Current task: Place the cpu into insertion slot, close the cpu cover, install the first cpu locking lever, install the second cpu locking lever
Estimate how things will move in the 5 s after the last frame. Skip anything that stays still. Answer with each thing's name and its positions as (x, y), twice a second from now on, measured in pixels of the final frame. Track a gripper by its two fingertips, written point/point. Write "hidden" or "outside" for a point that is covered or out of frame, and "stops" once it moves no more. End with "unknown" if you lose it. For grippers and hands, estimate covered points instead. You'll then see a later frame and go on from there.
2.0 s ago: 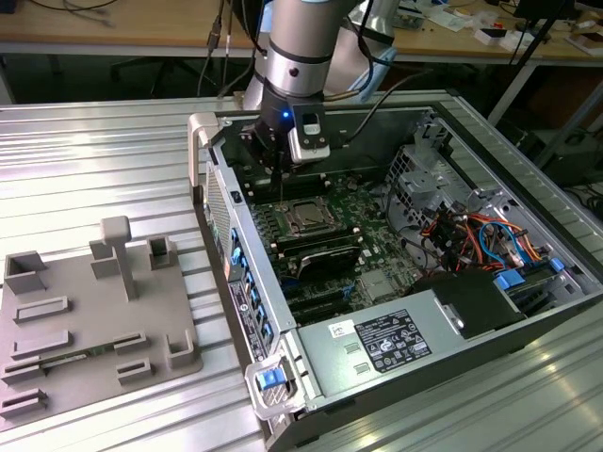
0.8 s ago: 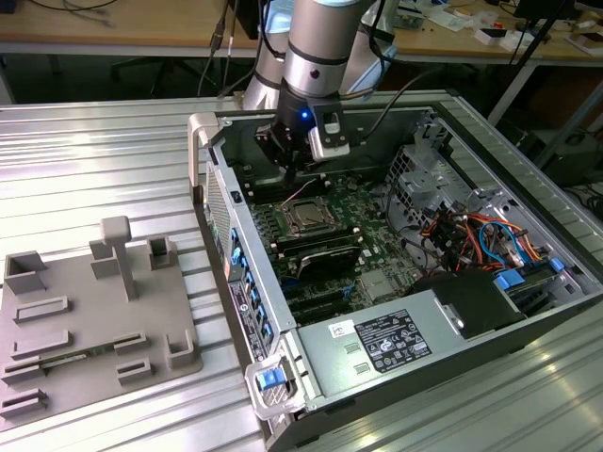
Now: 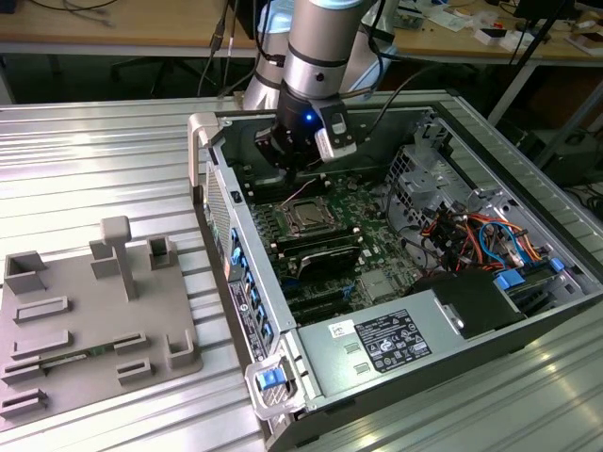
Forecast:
gripper: (291, 181)/(291, 181) (291, 181)/(291, 181) (291, 181)/(291, 181) (291, 181)/(291, 181) (291, 181)/(291, 181) (291, 181)/(291, 181) (291, 182)/(291, 182) (299, 182)/(299, 182) (307, 181)/(307, 181) stops

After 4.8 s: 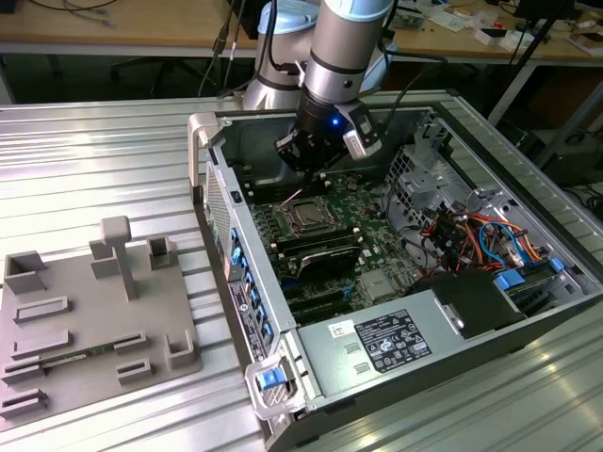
gripper: (307, 180)/(306, 180) (306, 182)/(306, 182) (307, 183)/(306, 183) (310, 184)/(310, 184) (311, 186)/(310, 186) (313, 186)/(312, 186) (312, 188)/(312, 188) stops

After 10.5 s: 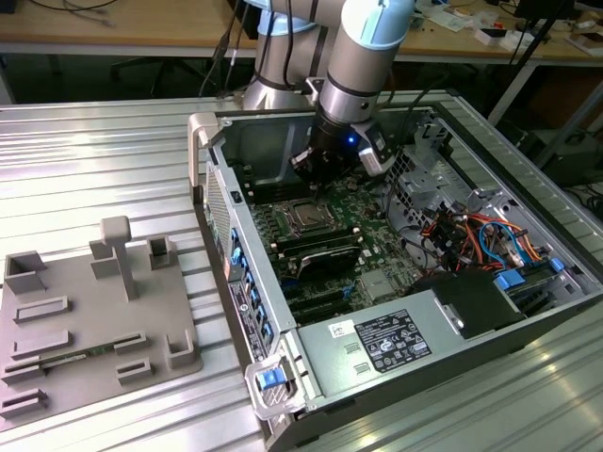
gripper: (319, 191)/(318, 191) (320, 188)/(319, 188) (323, 192)/(323, 192) (329, 200)/(329, 200) (334, 202)/(333, 202) (337, 206)/(336, 206) (340, 210)/(340, 210) (338, 218)/(338, 218) (332, 219)/(332, 219) (319, 222)/(319, 222) (313, 224)/(313, 224)

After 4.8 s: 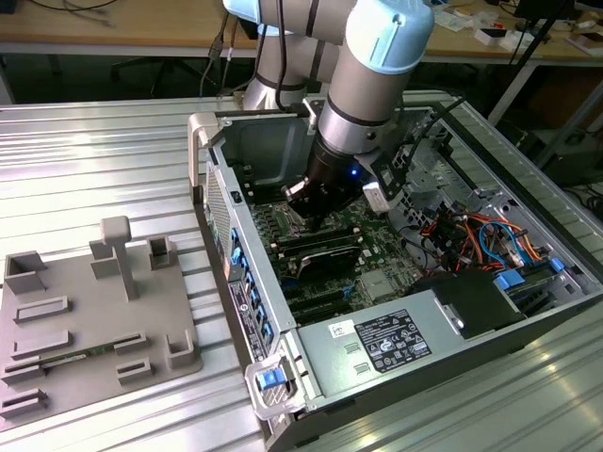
gripper: (315, 223)/(315, 223) (310, 225)/(310, 225) (307, 227)/(307, 227) (305, 228)/(305, 228) (304, 229)/(304, 229) stops

